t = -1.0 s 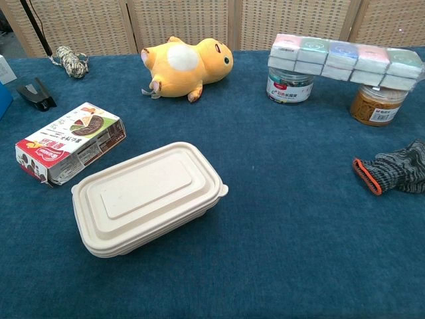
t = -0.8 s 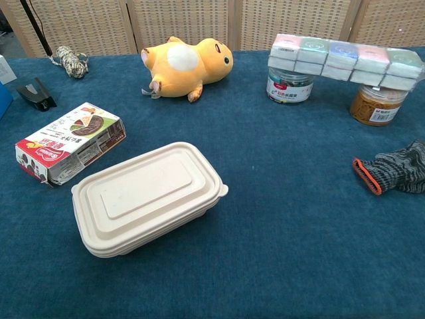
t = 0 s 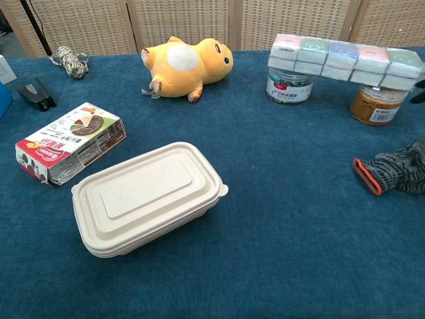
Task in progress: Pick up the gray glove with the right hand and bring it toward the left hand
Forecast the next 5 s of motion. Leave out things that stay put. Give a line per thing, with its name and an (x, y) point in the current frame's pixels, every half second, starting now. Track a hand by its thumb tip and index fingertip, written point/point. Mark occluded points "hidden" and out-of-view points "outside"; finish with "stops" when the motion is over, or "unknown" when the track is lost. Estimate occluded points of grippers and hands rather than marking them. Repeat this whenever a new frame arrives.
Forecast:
gray knit glove with orange cuff: (406, 169) (406, 169) (406, 169) (406, 167) (391, 150) (331, 110) (285, 102) (269, 98) (265, 97) (262, 99) (266, 94)
left robot hand: outside outside outside outside outside (5, 115)/(39, 15) (46, 144)/(125, 45) (104, 162)/(180, 69) (140, 164)/(211, 75) (161, 168)/(229, 75) (158, 169)/(227, 79)
right robot hand: (424, 166)/(410, 101) (402, 195)/(347, 134) (408, 194)/(360, 150) (398, 184)/(378, 158) (379, 165)/(363, 138) (317, 119)/(303, 91) (269, 108)/(258, 78) (251, 103)/(242, 71) (247, 101)/(239, 68) (244, 101)/(237, 68) (247, 96)/(241, 63)

